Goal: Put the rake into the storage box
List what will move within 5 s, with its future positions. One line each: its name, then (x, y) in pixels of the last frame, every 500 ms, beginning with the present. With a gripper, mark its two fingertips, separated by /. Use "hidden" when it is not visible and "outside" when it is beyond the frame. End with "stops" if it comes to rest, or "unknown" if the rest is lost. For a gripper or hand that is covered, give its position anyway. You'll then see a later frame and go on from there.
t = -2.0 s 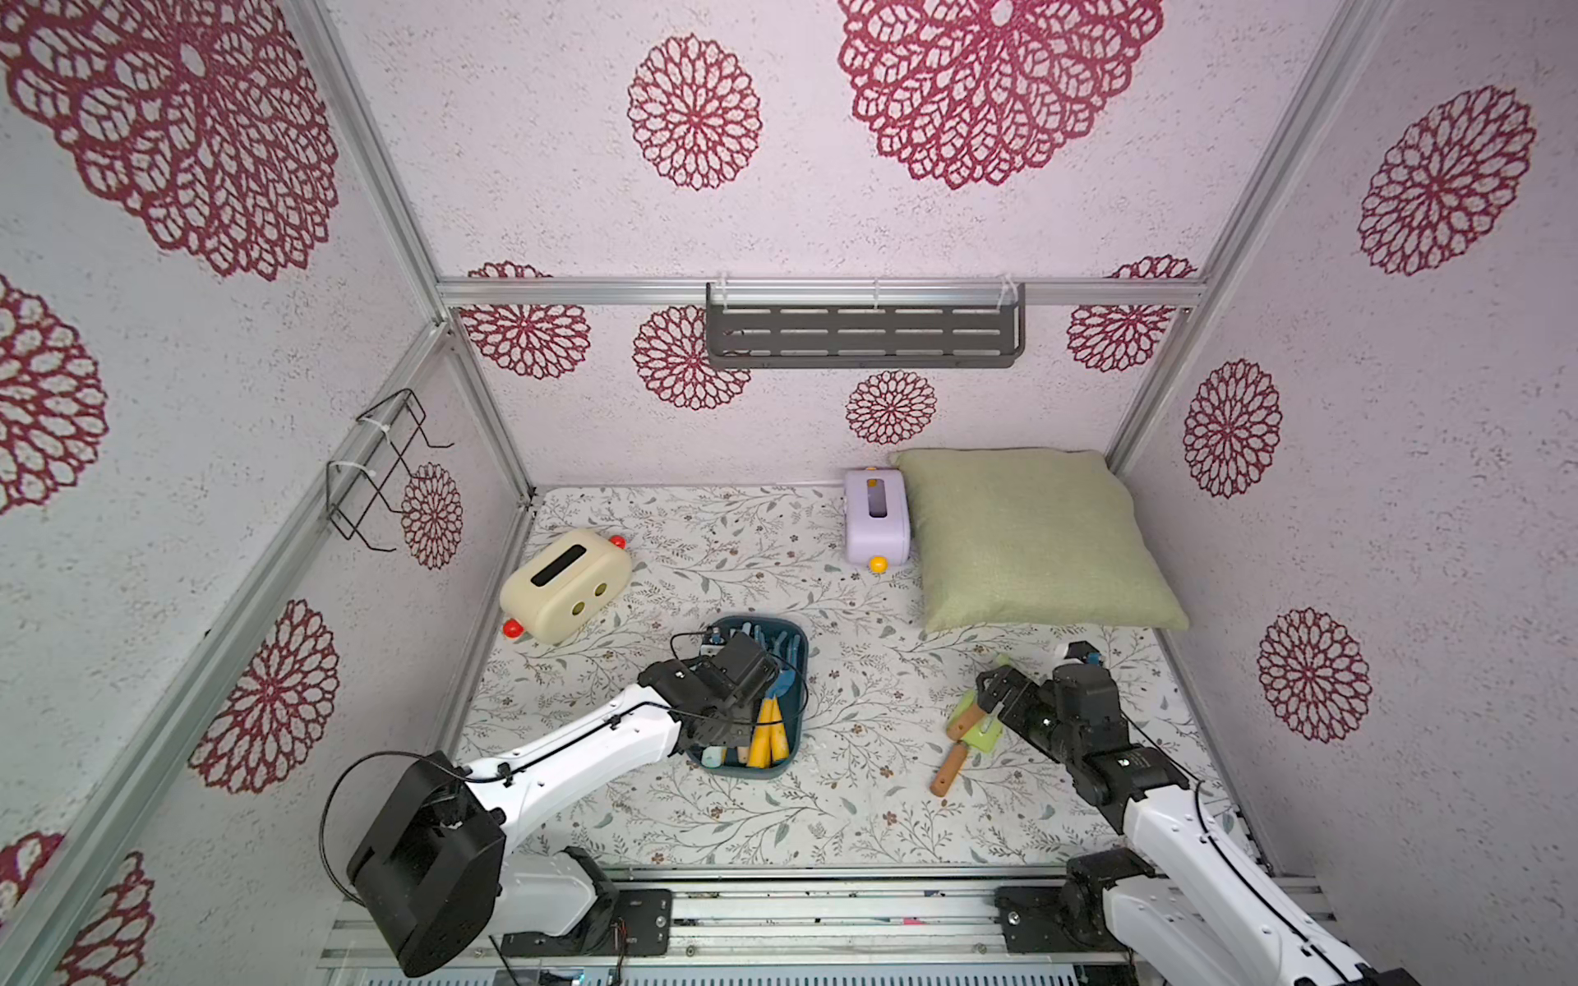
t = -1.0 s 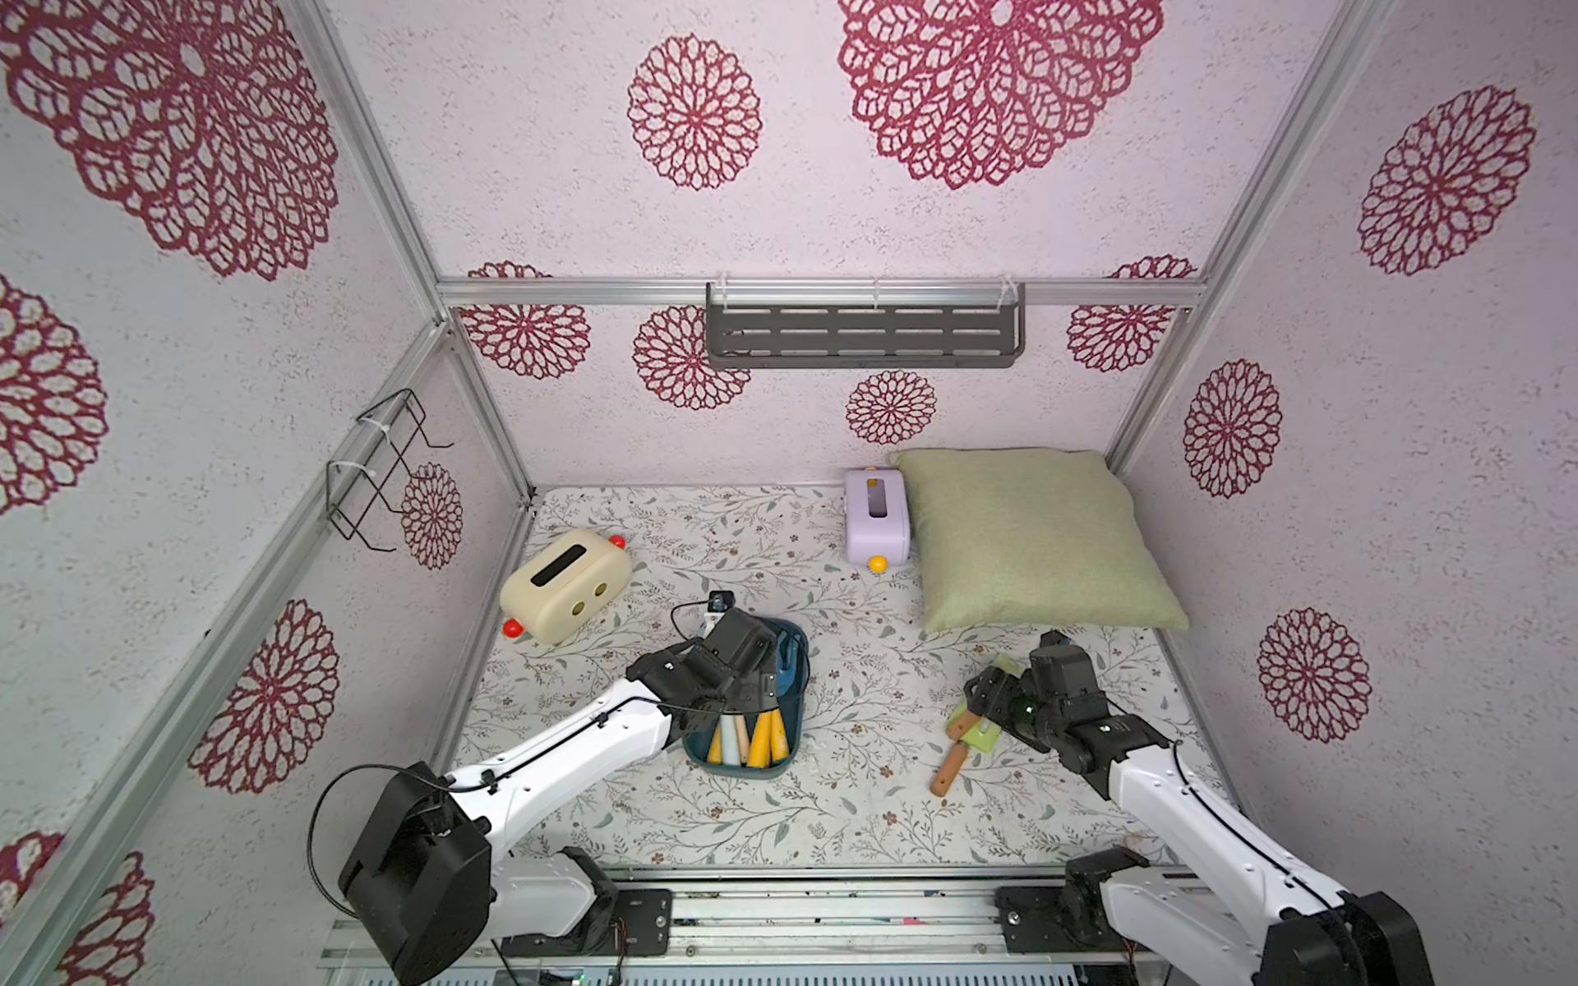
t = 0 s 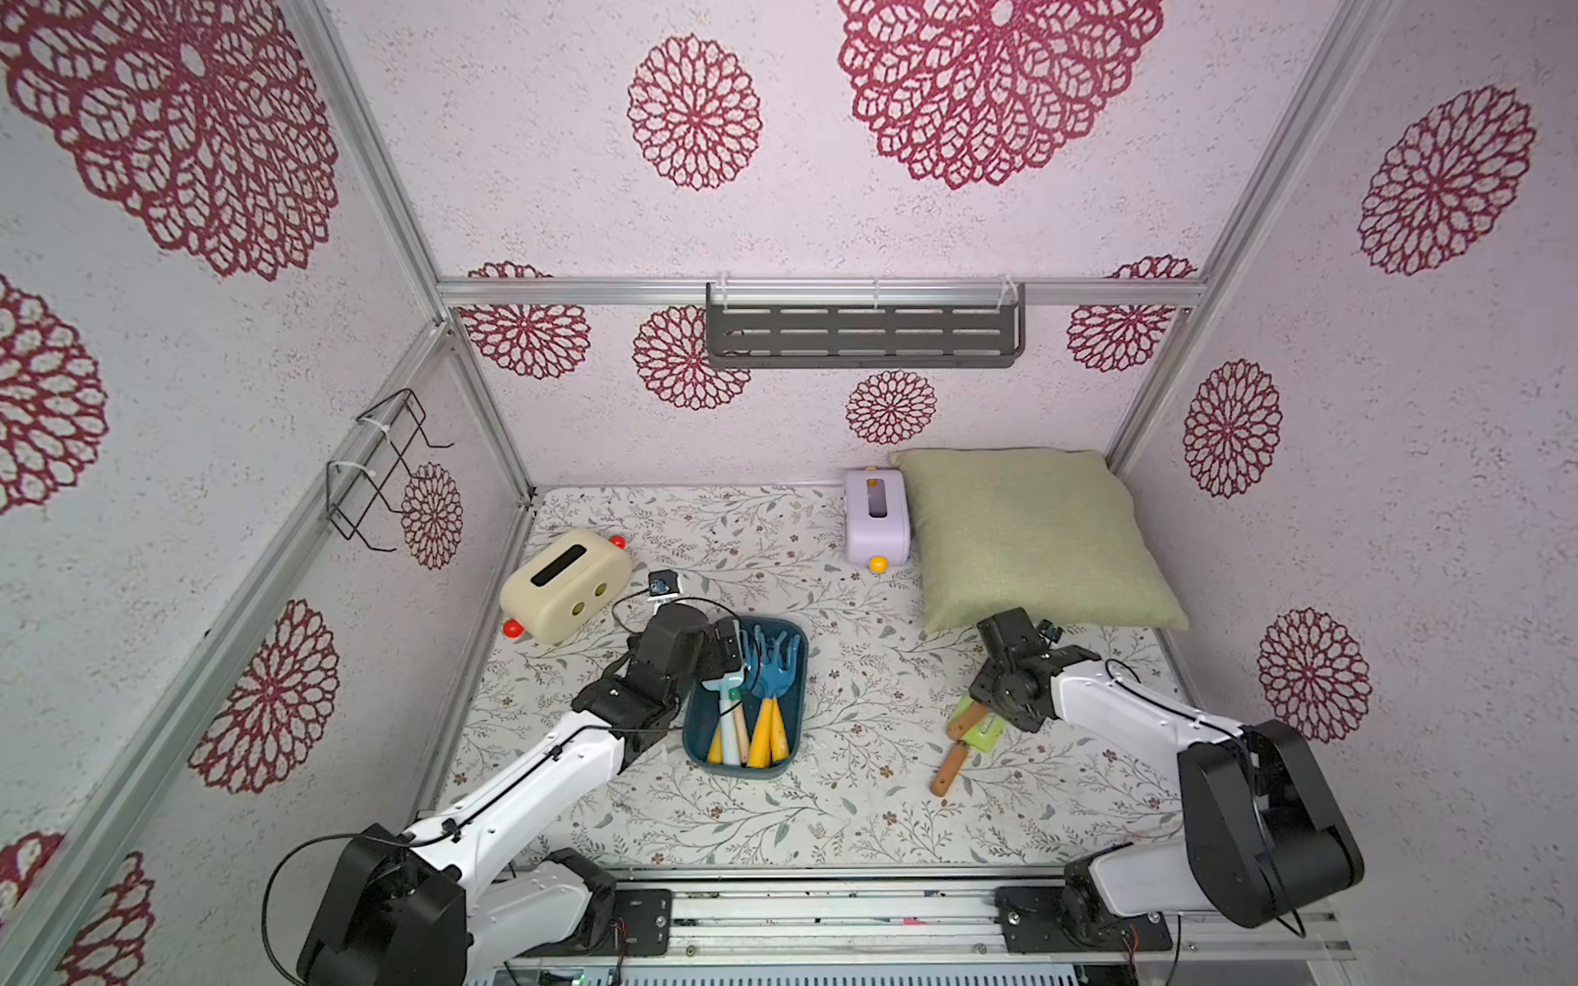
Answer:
green rake with wooden handle: (984, 698) (986, 699) (956, 700) (906, 700) (856, 700) (808, 703) (778, 704) stops
robot's left gripper: (668, 636)/(730, 626) (668, 637)/(730, 628) (668, 637)/(729, 628) (668, 635)/(730, 626) (646, 643)/(704, 624) (642, 645)/(699, 625) (643, 645)/(700, 624) (644, 645)/(701, 624) (648, 646)/(704, 626) (685, 647)/(741, 631) (796, 639)/(857, 637)
robot's right gripper: (987, 689)/(1013, 707) (982, 690)/(997, 700) (987, 680)/(995, 687) (963, 700)/(972, 706) (846, 679)/(856, 682) (782, 681)/(791, 683) (762, 690)/(771, 692) (755, 690)/(784, 697) (766, 680)/(809, 687) (884, 665)/(935, 680) (969, 678)/(1024, 705)

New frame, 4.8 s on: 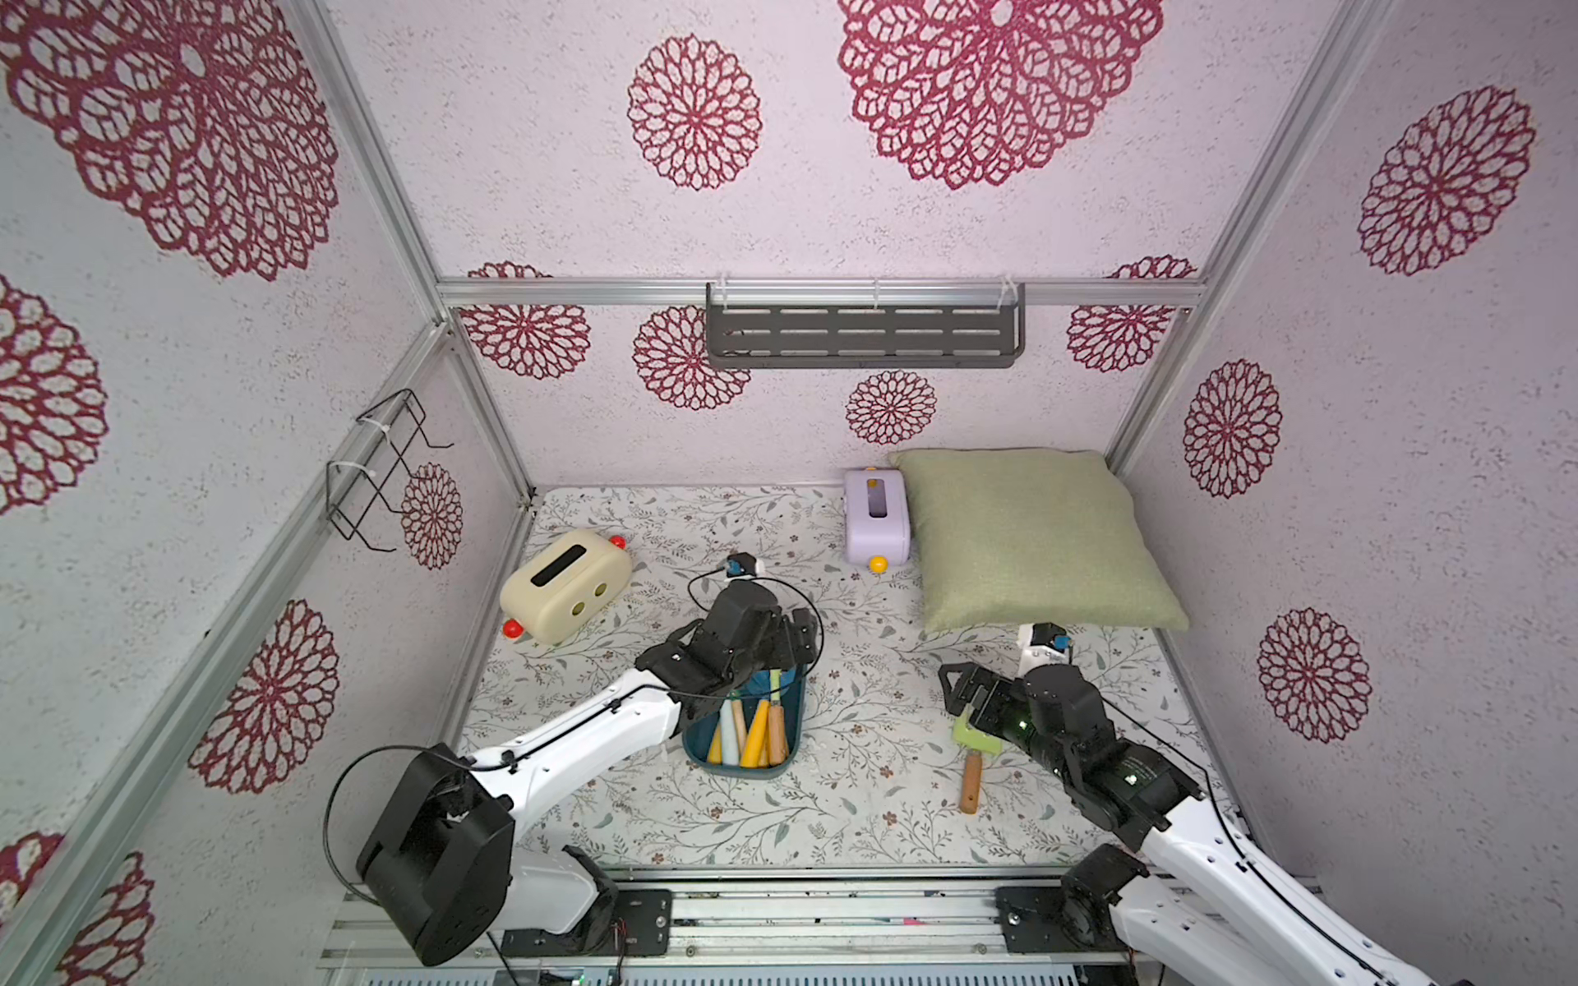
green fork with wooden handle: (974, 754) (974, 754) (974, 754) (974, 754) (952, 753) (925, 752) hidden hidden hidden hidden (737, 700)
robot's left gripper: (757, 631)/(816, 624) (845, 655)/(911, 660) (916, 711)/(976, 725) (948, 740)/(990, 756) (941, 754)/(963, 764) (911, 752)/(927, 760) (875, 735)/(891, 744) (782, 711)/(800, 716) (719, 714)/(736, 715) (722, 704)/(740, 705) (719, 692)/(763, 693)
robot's right gripper: (941, 670)/(993, 692) (1021, 681)/(1079, 723) (1084, 698)/(1138, 758) (1101, 693)/(1152, 757) (1102, 693)/(1152, 757) (1094, 690)/(1143, 753) (1048, 686)/(1101, 737) (1022, 680)/(1075, 725) (999, 673)/(1052, 714) (937, 678)/(981, 695) (882, 704)/(913, 698)

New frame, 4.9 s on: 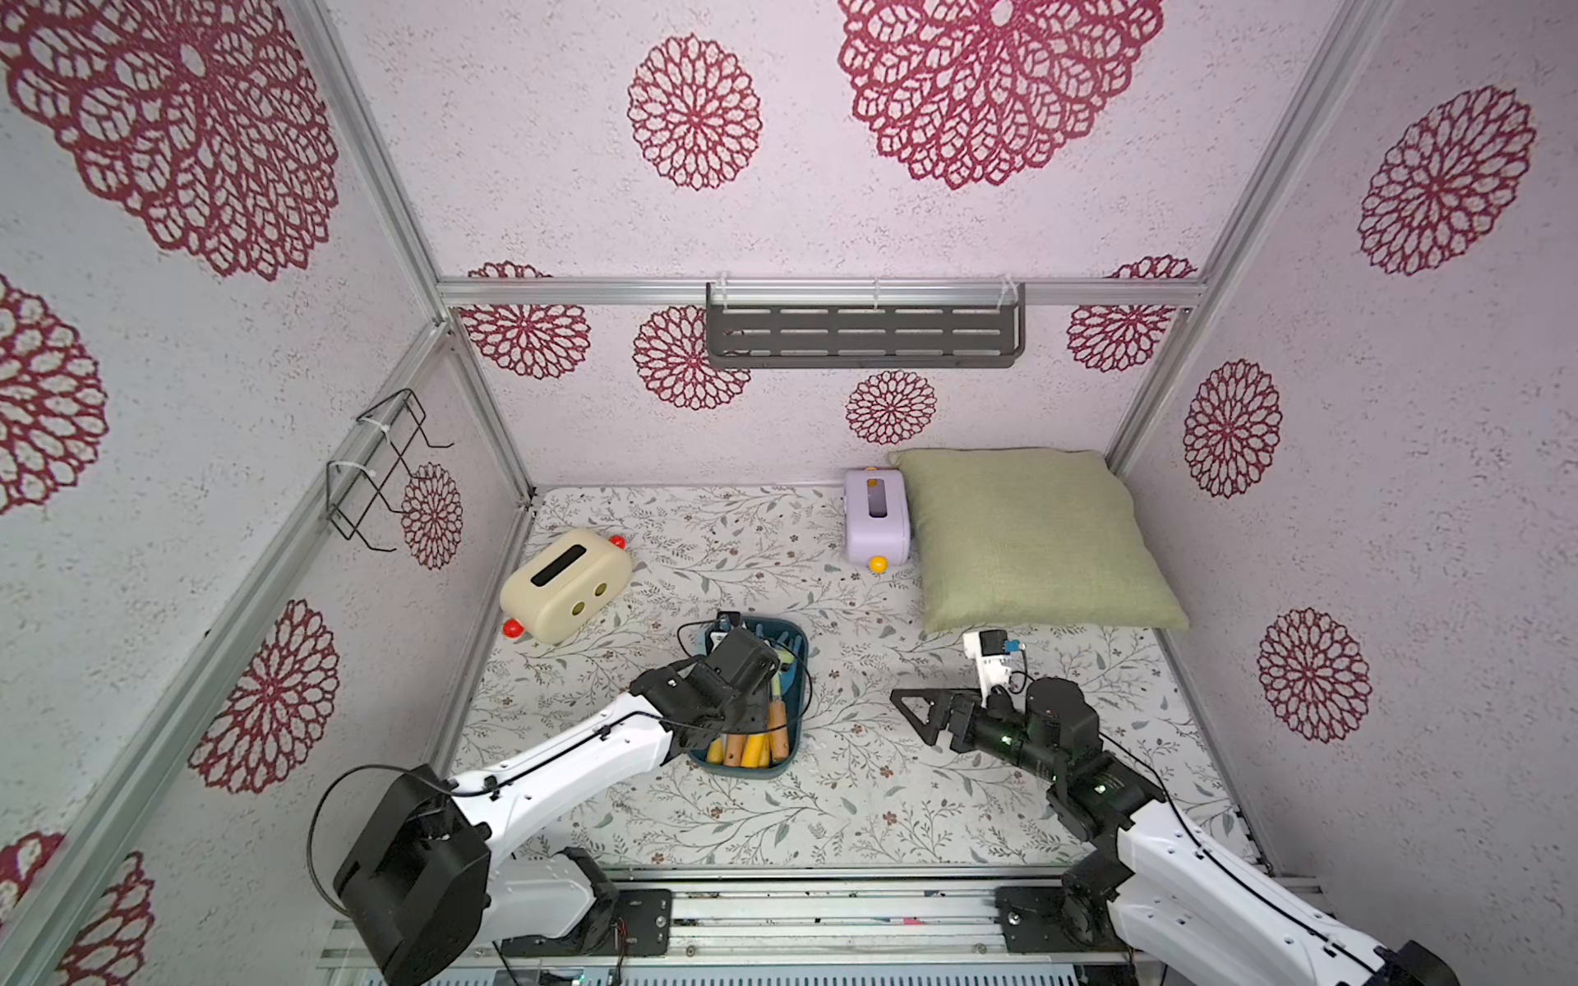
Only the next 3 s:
robot's left gripper: (722, 698)/(761, 700) (671, 671)/(739, 662) (576, 648)/(647, 622) (519, 664)/(586, 636) (523, 661)/(586, 636) (533, 625)/(595, 605) (556, 615)/(617, 604)
robot's right gripper: (891, 696)/(922, 695) (891, 674)/(937, 663) (962, 623)/(1027, 620) (1032, 638)/(1097, 653) (1046, 647)/(1111, 666) (1044, 638)/(1109, 657) (1018, 610)/(1083, 616)

